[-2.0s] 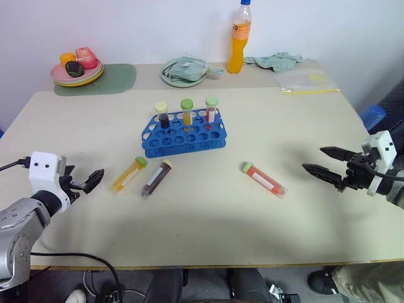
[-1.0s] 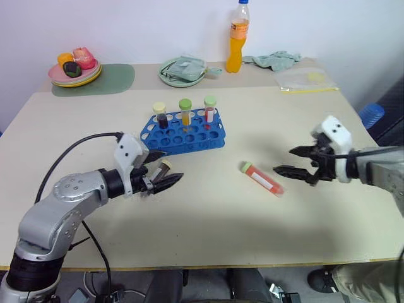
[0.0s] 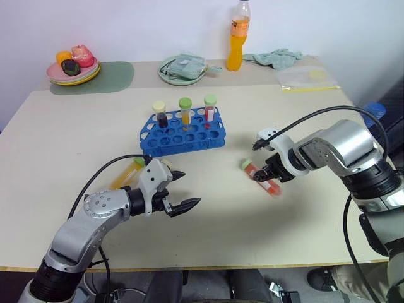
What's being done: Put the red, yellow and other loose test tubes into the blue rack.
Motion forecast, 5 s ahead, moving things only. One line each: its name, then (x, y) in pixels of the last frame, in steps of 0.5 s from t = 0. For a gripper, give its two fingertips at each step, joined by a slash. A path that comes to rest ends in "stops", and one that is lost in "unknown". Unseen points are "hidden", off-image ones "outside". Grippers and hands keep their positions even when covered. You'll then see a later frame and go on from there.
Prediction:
red test tube with light green cap: (262, 179) (215, 102) (210, 113) (207, 114) (208, 114) (209, 119) (210, 128) (206, 128) (210, 128) (210, 128) (218, 128)
yellow test tube with green cap: (127, 175) hidden hidden hidden hidden hidden hidden (120, 177) (123, 176) (118, 175) (136, 99)
left gripper: (186, 174)/(202, 199) (156, 146)/(178, 160) (157, 143)/(179, 158) (157, 144)/(179, 159) (157, 144)/(179, 159) (157, 144)/(179, 159) (157, 144)/(179, 159) (140, 134)/(163, 153) (117, 160)/(129, 172) (114, 172)/(124, 177) (131, 97)/(146, 101)
right gripper: (263, 170)/(253, 178) (221, 96)/(207, 100) (215, 106)/(202, 109) (213, 107)/(200, 110) (214, 109)/(202, 111) (215, 114)/(203, 117) (216, 110)/(197, 119) (239, 102)/(218, 117) (213, 158)/(206, 187) (213, 162)/(205, 193) (226, 155)/(213, 180)

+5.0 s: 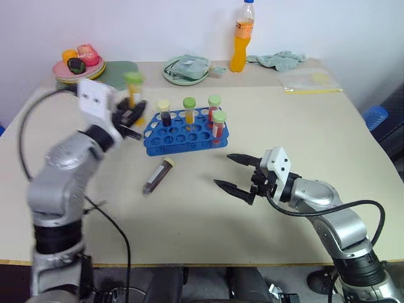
yellow test tube with green cap: (136, 99) (189, 122) (195, 120) (193, 125) (191, 129) stops
dark test tube with cream cap: (158, 177) hidden (155, 177) (155, 177) (155, 177) (157, 170) (161, 150) (166, 131) (168, 122) (167, 127) (164, 133)
left gripper: (131, 97)/(146, 101) (181, 117)/(194, 121) (187, 116)/(202, 119) (171, 140)/(188, 147) (154, 164)/(175, 175) (150, 165)/(172, 177) (153, 145)/(172, 152) (157, 124)/(173, 127) (160, 113)/(175, 114) (157, 116)/(179, 120) (113, 106)/(145, 112)
right gripper: (226, 155)/(213, 180) (228, 151)/(213, 173) (229, 151)/(213, 173) (226, 150)/(212, 174) (223, 150)/(211, 175) (220, 153)/(209, 178) (219, 154)/(207, 179) (219, 155)/(206, 180) (219, 157)/(206, 181) (219, 156)/(205, 181) (250, 142)/(235, 164)

